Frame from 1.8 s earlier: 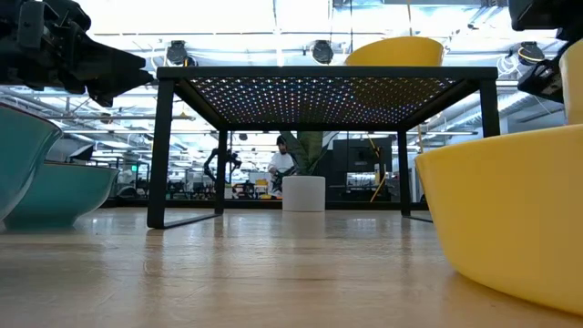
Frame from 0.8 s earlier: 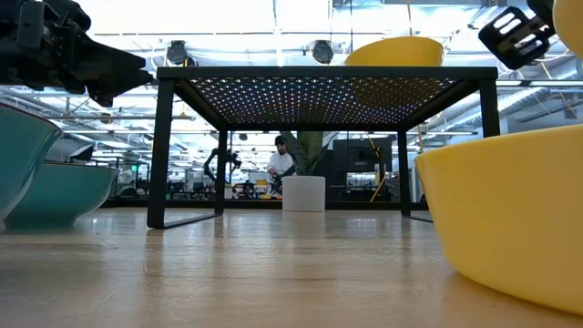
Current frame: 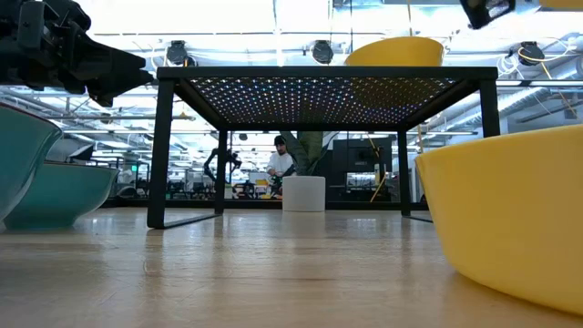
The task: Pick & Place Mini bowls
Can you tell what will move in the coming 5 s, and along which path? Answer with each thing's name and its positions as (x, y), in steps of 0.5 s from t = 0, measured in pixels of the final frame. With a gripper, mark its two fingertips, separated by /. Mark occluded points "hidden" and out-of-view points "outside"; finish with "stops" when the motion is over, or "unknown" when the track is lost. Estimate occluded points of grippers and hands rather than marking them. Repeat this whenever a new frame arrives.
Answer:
yellow mini bowl: (563, 2) hidden hidden hidden hidden hidden hidden hidden (396, 24) (400, 42) (397, 61)
robot's right gripper: outside outside outside outside outside outside outside (371, 17)/(371, 17) (393, 58)/(393, 58) (398, 61)/(398, 62) (393, 56)/(394, 63)

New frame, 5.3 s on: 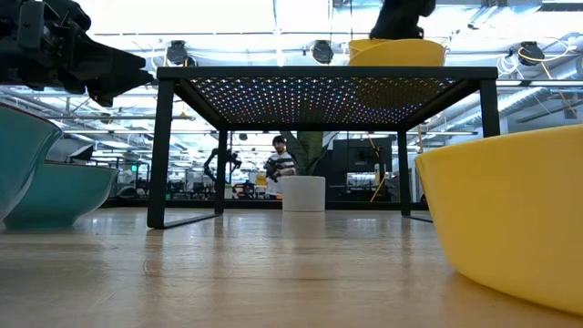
yellow mini bowl: (521, 215) (521, 215) (521, 215) (521, 215) (521, 215) (527, 214) (543, 211) (558, 208) (568, 202) (577, 196) (577, 196)
robot's right gripper: (371, 40)/(373, 52) (368, 30)/(367, 41) (369, 51)/(368, 61) outside outside outside outside outside outside outside outside

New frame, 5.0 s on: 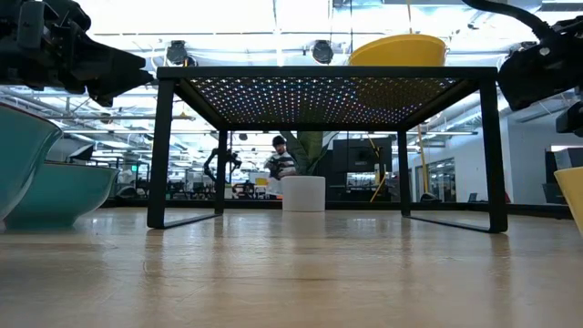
yellow mini bowl: (577, 196) (577, 196) (578, 194) (578, 193) hidden (568, 129) (536, 81) hidden hidden hidden hidden
robot's right gripper: outside outside outside outside outside (569, 152)/(569, 152) (489, 82)/(489, 82) (441, 24)/(441, 25) outside outside outside

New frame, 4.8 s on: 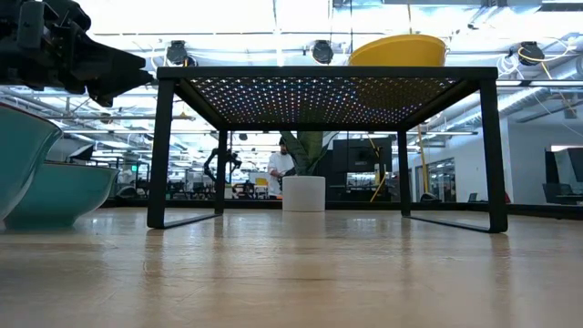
yellow mini bowl: hidden hidden hidden hidden (391, 10) (395, 26) (393, 36) (395, 47) (396, 51) stops
robot's right gripper: outside outside outside outside (386, 25)/(386, 25) (392, 66)/(392, 66) (391, 62)/(392, 69) outside/(365, 11) (339, 42)/(339, 42) outside outside

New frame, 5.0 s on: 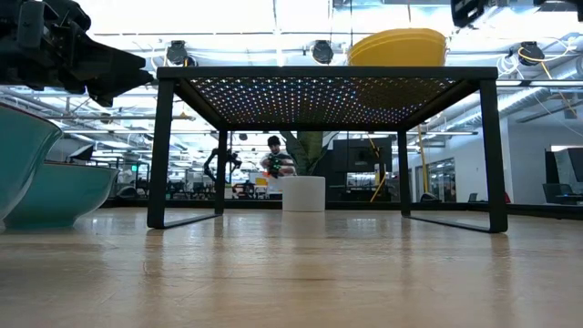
teal mini bowl: (49, 194) (49, 194) (49, 194) (49, 194) (49, 194) (49, 194) (49, 194) (71, 195) (70, 194) (76, 194) (77, 193)
robot's left gripper: (155, 74)/(146, 60) (155, 63)/(146, 48) (154, 54)/(142, 29) (165, 50)/(162, 27) (96, 129)/(103, 115) (70, 181)/(72, 179) (81, 189)/(77, 190) (89, 187)/(88, 187) (94, 187)/(93, 187) (89, 188)/(89, 188) (81, 180)/(81, 180)
robot's right gripper: outside outside (431, 2)/(431, 2) (430, 6)/(430, 6) (423, 19)/(423, 19) (422, 27)/(422, 27) stops

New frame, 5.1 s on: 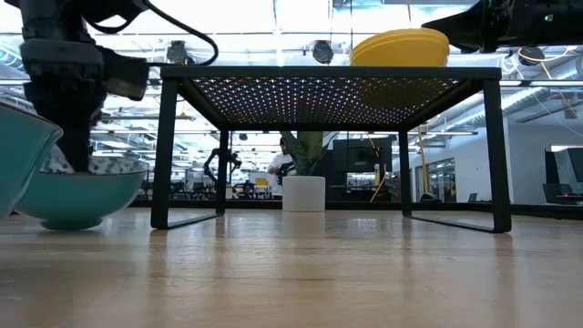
teal mini bowl: (75, 191) (96, 105) (135, 51) (201, 46) (254, 45) (256, 59) (257, 66) stops
robot's left gripper: (78, 174)/(78, 174) (84, 112)/(84, 112) (159, 21)/(160, 21) (225, 9)/(225, 8) (248, 61)/(249, 59) (251, 76)/(252, 74) (256, 81)/(258, 77) (211, 53)/(218, 37) (140, 31)/(149, 13) (106, 63)/(105, 25) (99, 99)/(63, 30)

